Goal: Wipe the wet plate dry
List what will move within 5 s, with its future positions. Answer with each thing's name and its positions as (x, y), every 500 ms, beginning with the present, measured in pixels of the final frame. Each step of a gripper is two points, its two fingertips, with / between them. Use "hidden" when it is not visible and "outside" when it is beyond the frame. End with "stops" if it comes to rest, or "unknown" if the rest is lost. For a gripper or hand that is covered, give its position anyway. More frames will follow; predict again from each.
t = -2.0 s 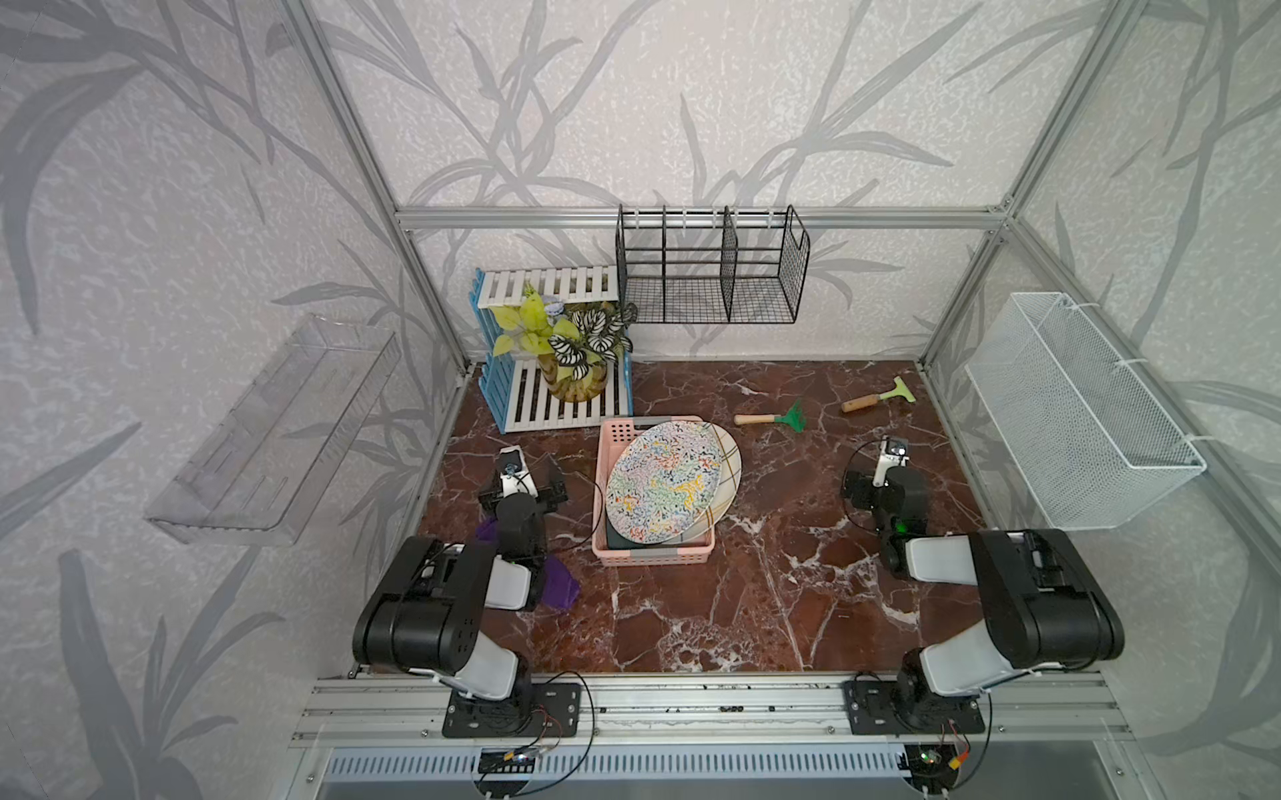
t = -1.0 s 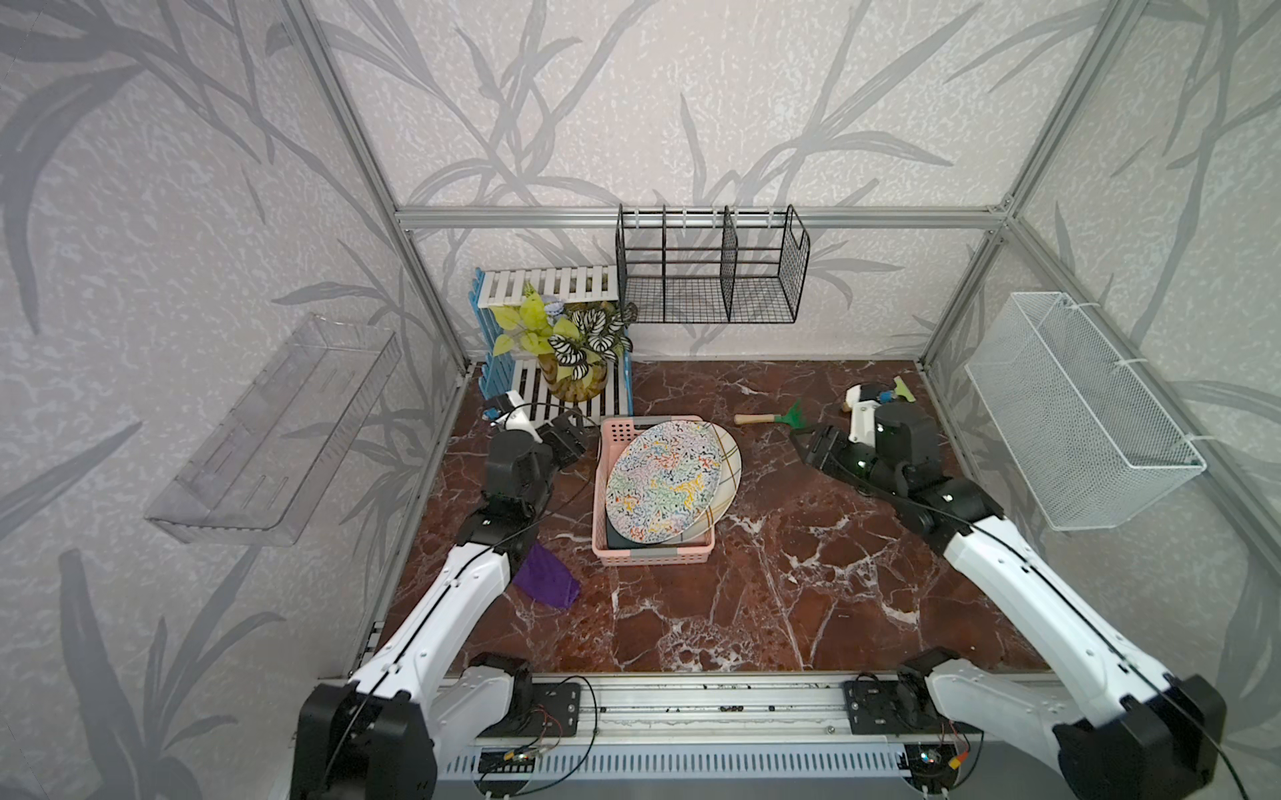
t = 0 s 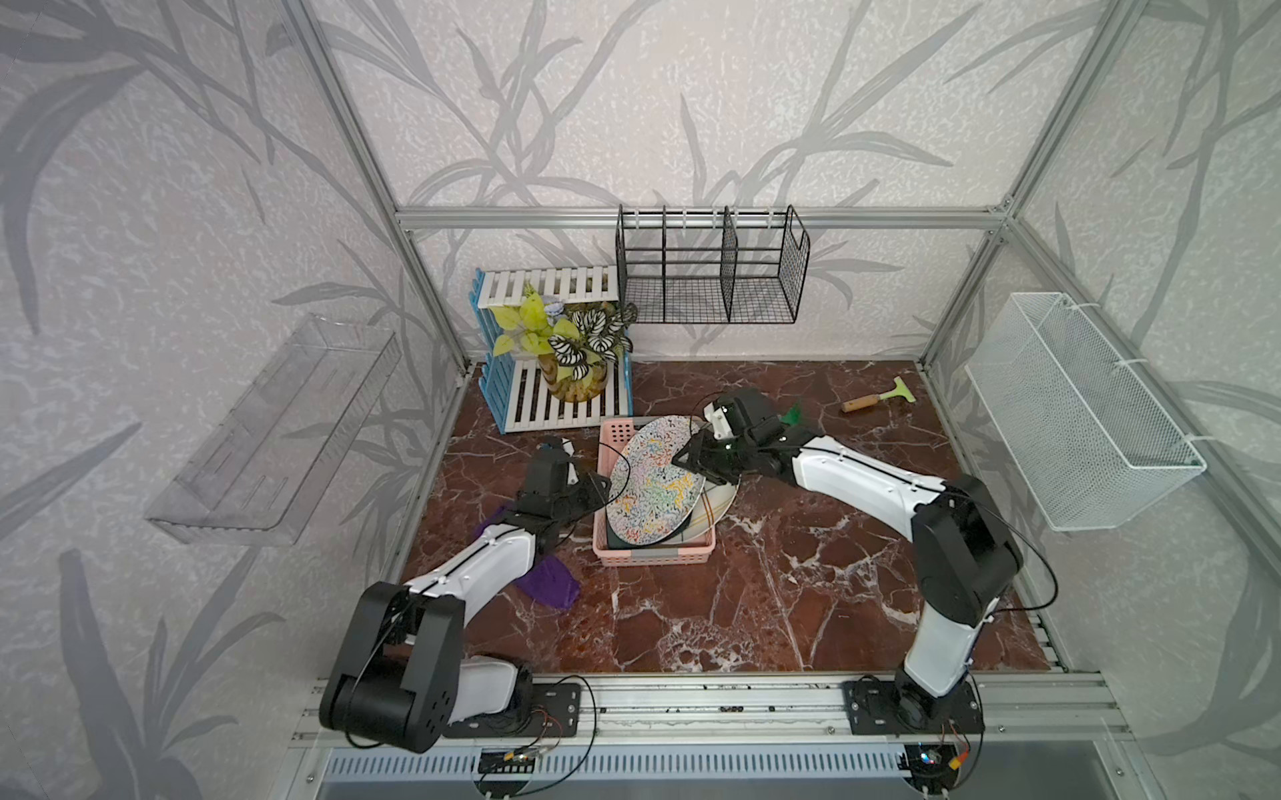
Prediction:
round multicolored patterned plate: (657, 480) (665, 464) (709, 454) (715, 448) (716, 433) (726, 419) (711, 436) (717, 430) (747, 414) (815, 375) (847, 326)
purple cloth: (526, 564) (526, 564) (526, 564) (579, 510) (695, 425) (707, 393) (705, 404) (763, 398) (737, 402) (709, 365) (692, 354)
left gripper: (602, 486)/(608, 490) (540, 492)/(572, 496) (500, 524)/(544, 526) (559, 497)/(566, 500) (672, 439)/(675, 445) (689, 409)/(691, 415) (711, 410)/(713, 416) (749, 416)/(751, 422) (699, 420)/(701, 426) (670, 370)/(673, 376) (669, 326)/(673, 332)
right gripper: (675, 458)/(680, 462) (686, 456)/(693, 460) (735, 452)/(741, 458) (742, 447)/(748, 453) (746, 434)/(752, 440) (753, 424)/(759, 430) (739, 438)/(745, 444) (753, 440)/(759, 446) (777, 428)/(783, 434) (841, 397)/(847, 405) (874, 358)/(880, 370)

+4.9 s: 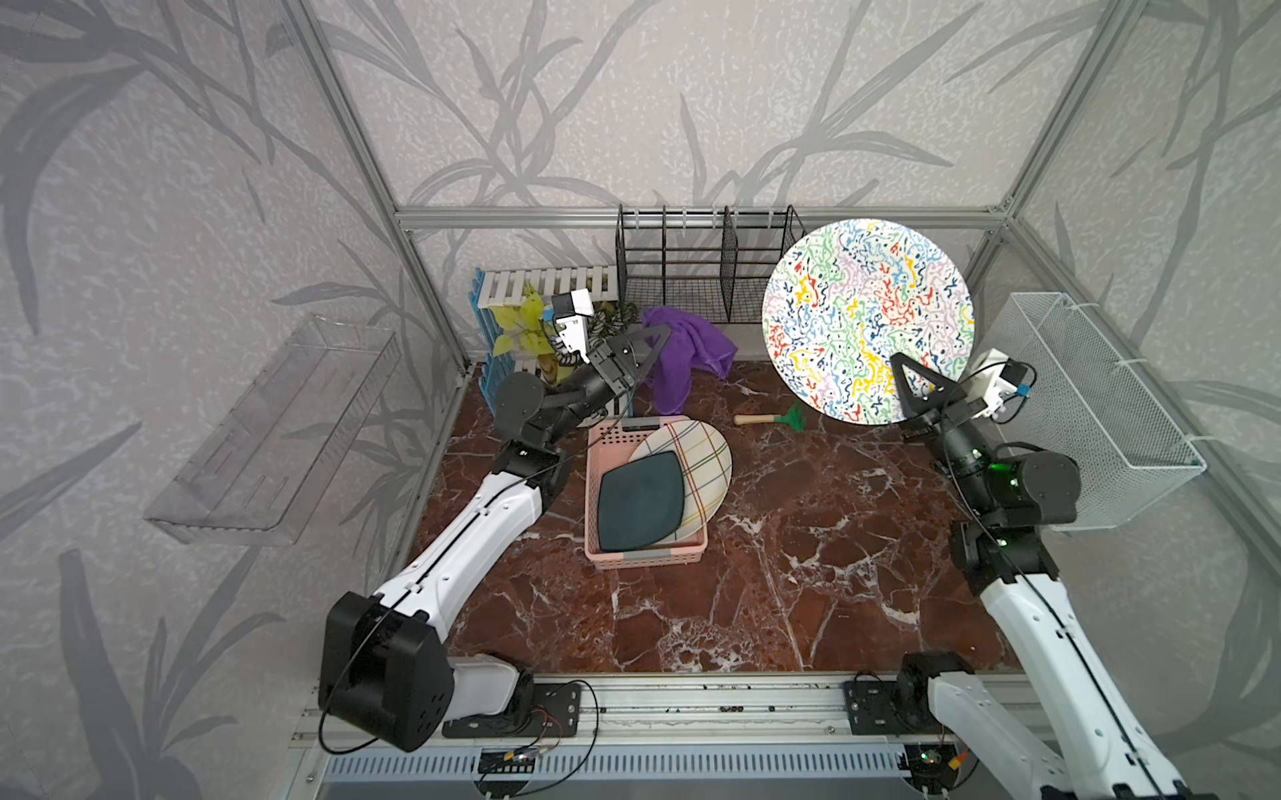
round multicolored patterned plate: (869, 322) (763, 342) (815, 272) (801, 264) (792, 307) (753, 349) (726, 385) (717, 408) (784, 361) (778, 329) (769, 298)
purple cloth: (685, 354) (721, 352) (737, 330) (759, 350) (732, 386) (753, 405) (756, 373) (731, 372) (685, 380) (707, 357) (722, 337)
left gripper: (665, 328)/(669, 334) (686, 316)/(693, 322) (713, 290)/(719, 296) (735, 312)/(741, 318) (745, 359)/(750, 365) (778, 389)/(780, 395) (785, 367)/(787, 373) (758, 357)/(761, 363) (682, 354)/(686, 360) (678, 319)/(683, 325) (691, 298)/(697, 304)
right gripper: (893, 356)/(899, 368) (799, 368)/(805, 380) (845, 310)/(851, 324) (833, 304)/(839, 318) (818, 330)/(824, 339) (781, 367)/(787, 375) (766, 403)/(772, 409) (748, 413)/(754, 419) (812, 376)/(818, 385) (811, 354)/(817, 365) (805, 329)/(811, 342)

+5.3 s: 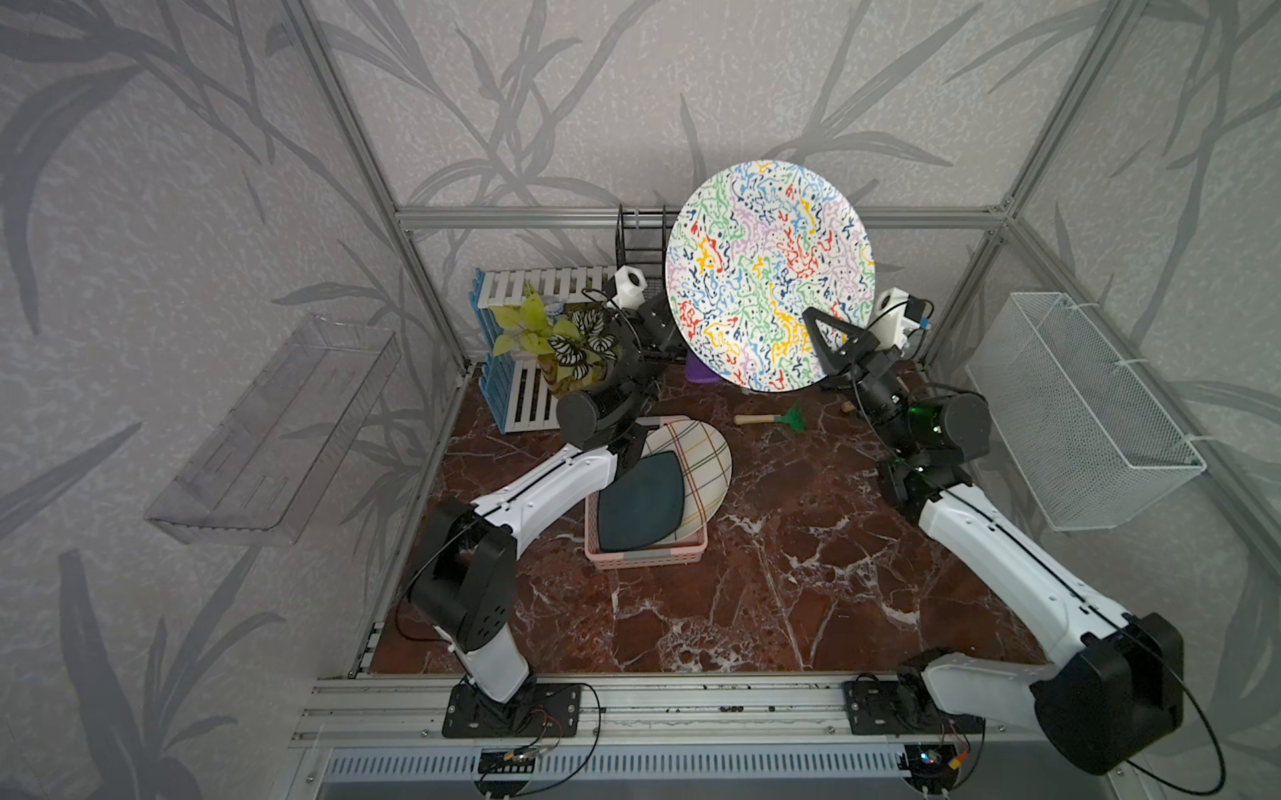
round multicolored patterned plate: (771, 276) (765, 252) (761, 295) (757, 339) (739, 374) (707, 400) (727, 402) (830, 320) (740, 320) (768, 273) (784, 278)
purple cloth: (721, 330) (761, 366) (752, 387) (743, 407) (739, 402) (741, 368) (725, 380) (663, 374) (700, 358) (711, 346) (709, 356)
left gripper: (696, 294)/(703, 300) (737, 330)/(743, 336) (753, 360)/(758, 366) (770, 390)/(773, 396) (777, 392)/(779, 398) (773, 362)/(775, 368) (757, 392)/(759, 398) (659, 348)/(663, 354) (668, 319)/(674, 325) (686, 307)/(692, 313) (691, 317)/(697, 323)
right gripper: (807, 310)/(813, 324) (801, 290)/(807, 304) (793, 324)/(799, 336) (785, 358)/(791, 367) (770, 388)/(776, 395) (749, 414)/(755, 420) (755, 410)/(761, 416) (858, 348)/(864, 360) (778, 348)/(784, 360) (800, 310)/(806, 322) (814, 313)/(820, 326)

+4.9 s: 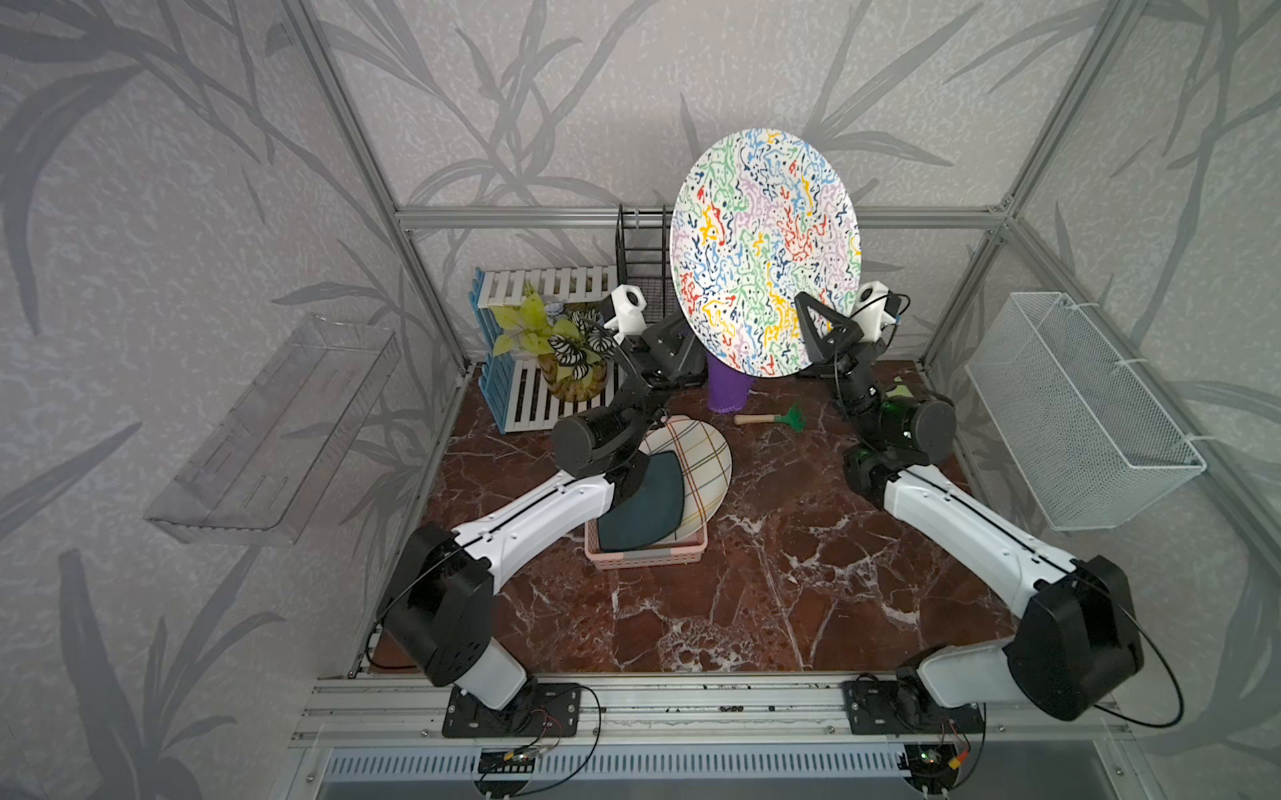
round multicolored patterned plate: (765, 252) (828, 388) (813, 479) (772, 494) (769, 512) stops
purple cloth: (729, 352) (638, 390) (582, 441) (564, 473) (554, 501) (563, 530) (571, 529) (593, 493) (615, 457) (646, 421) (687, 403)
dark teal square plate: (640, 500) (640, 500) (640, 500) (640, 500) (640, 500) (642, 500) (647, 496) (648, 477) (650, 458) (662, 428) (696, 393)
left gripper: (699, 310)/(705, 316) (638, 361)/(644, 366) (576, 420)/(582, 424) (563, 450)/(569, 454) (559, 476)/(567, 480) (572, 494)/(579, 498) (588, 497)/(594, 501) (605, 471)/(610, 476) (622, 445)/(627, 451) (660, 428)/(664, 434) (702, 425)/(705, 431)
right gripper: (799, 294)/(805, 308) (848, 406)/(853, 415) (832, 489)/(837, 496) (797, 499)/(803, 505) (791, 508)/(798, 508) (721, 460)/(734, 439) (669, 467)/(675, 458) (670, 452)/(676, 449) (672, 437)/(678, 440) (689, 414)/(695, 420) (727, 396)/(733, 402)

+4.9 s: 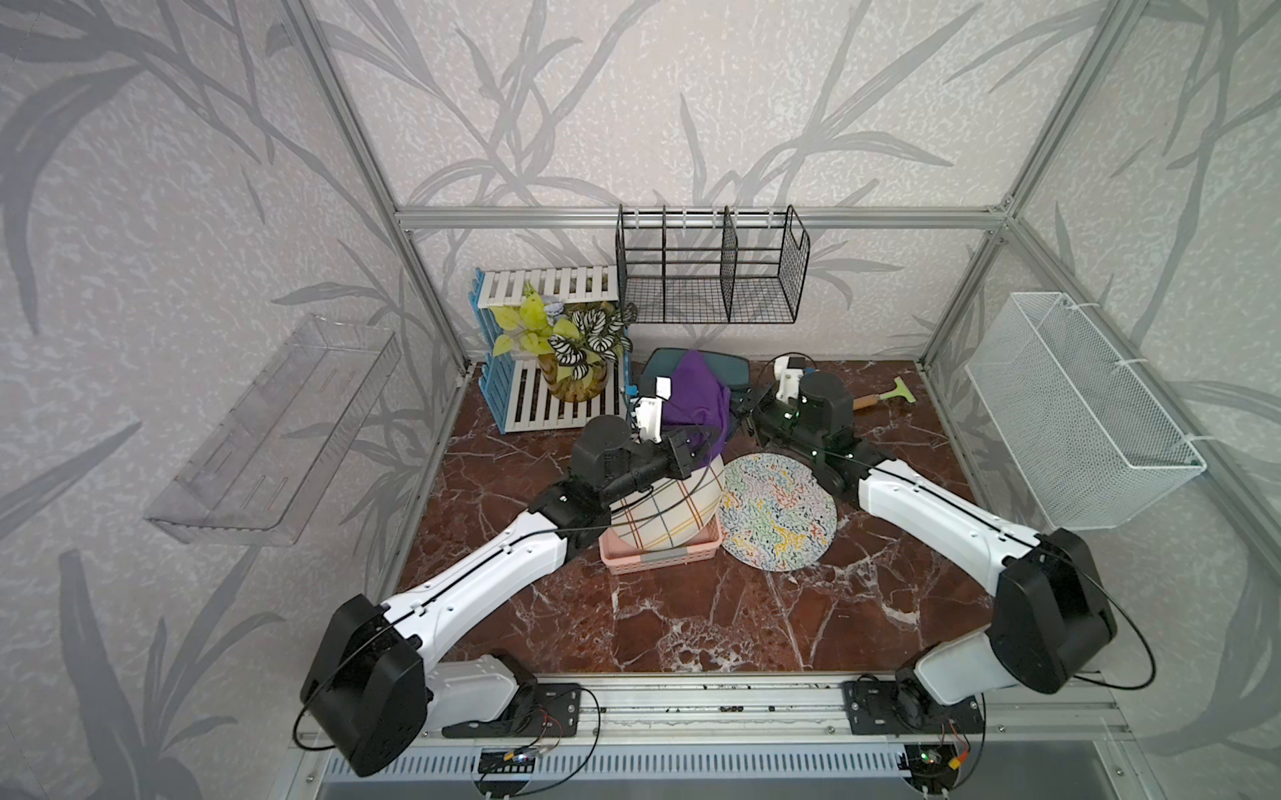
purple cloth: (693, 408) (663, 382) (683, 392) (689, 398) (696, 394) (713, 387) (672, 357) (693, 339) (699, 323) (740, 349) (733, 363)
dark teal square plate: (695, 396) (703, 382) (680, 422) (723, 416) (729, 404) (717, 411) (788, 351) (762, 315) (765, 280) (759, 259) (746, 292)
left gripper: (709, 434)/(711, 440) (676, 390)/(680, 396) (701, 376)/(703, 382) (701, 404)/(703, 410) (717, 404)/(719, 410) (740, 389)/(742, 395) (669, 333)/(675, 339) (673, 304)/(679, 310) (683, 284)/(689, 290) (718, 310)/(724, 316) (722, 329)/(727, 335)
right gripper: (729, 400)/(735, 406) (721, 378)/(727, 384) (711, 410)/(717, 416) (745, 404)/(751, 410) (749, 396)/(755, 402) (745, 401)/(751, 407) (818, 354)/(824, 363) (793, 323)/(799, 334) (794, 292)/(800, 304) (792, 272)/(798, 285) (777, 297)/(783, 310)

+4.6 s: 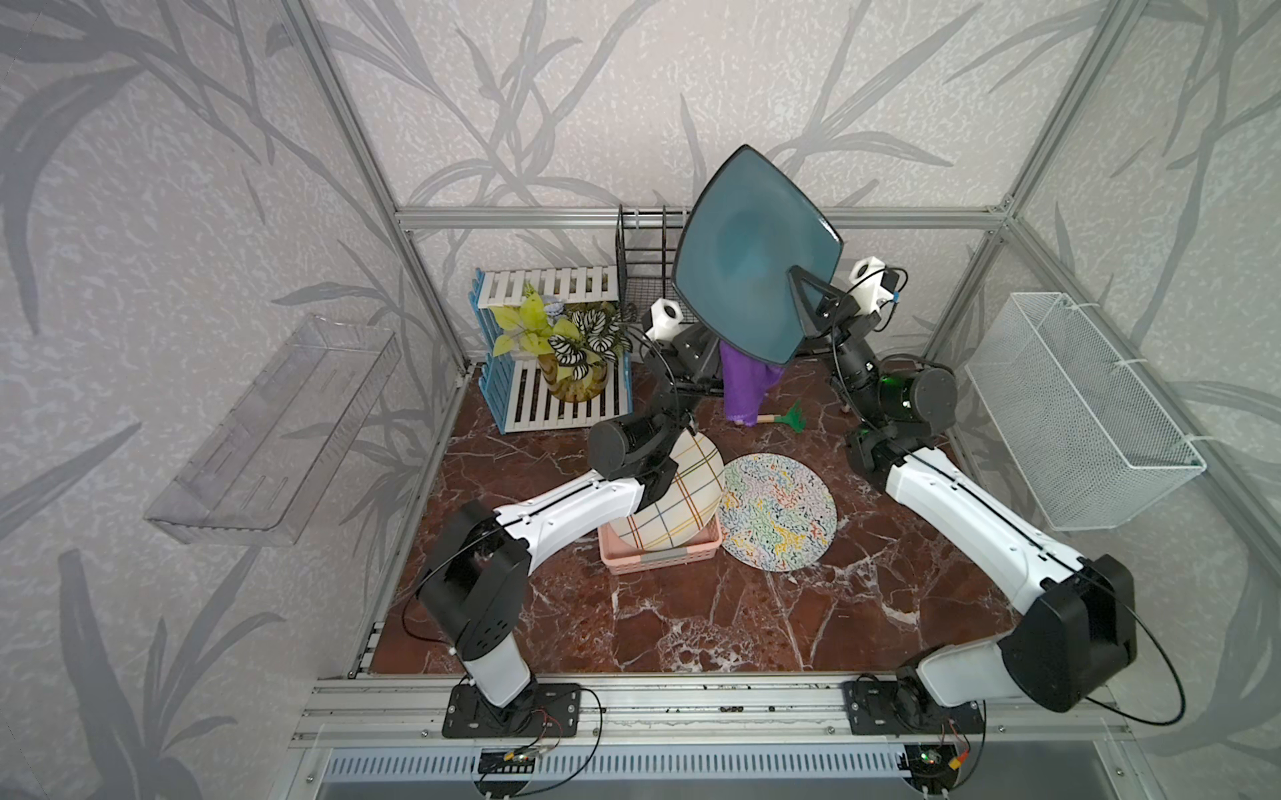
purple cloth: (751, 356) (729, 365) (707, 373) (685, 382) (729, 382) (719, 408) (711, 414) (704, 349) (759, 362) (761, 366) (747, 363)
dark teal square plate: (757, 256) (744, 301) (731, 345) (719, 390) (711, 414) (731, 406) (745, 398) (770, 338) (776, 286) (781, 297) (786, 324)
left gripper: (727, 318)/(733, 324) (721, 332)/(726, 338) (715, 346)/(719, 352) (709, 360)/(713, 366) (755, 380)/(757, 386) (745, 402)/(747, 408) (739, 392)/(743, 398) (695, 312)/(701, 318) (733, 320)/(739, 326) (748, 324)/(753, 330) (751, 322)/(757, 328)
right gripper: (791, 268)/(797, 282) (774, 305)/(780, 317) (757, 341)/(763, 351) (741, 378)/(747, 386) (745, 402)/(751, 408) (757, 396)/(763, 402) (767, 390)/(773, 396) (802, 338)/(808, 349) (810, 291)/(816, 305) (812, 300)/(818, 313) (813, 322)/(819, 333)

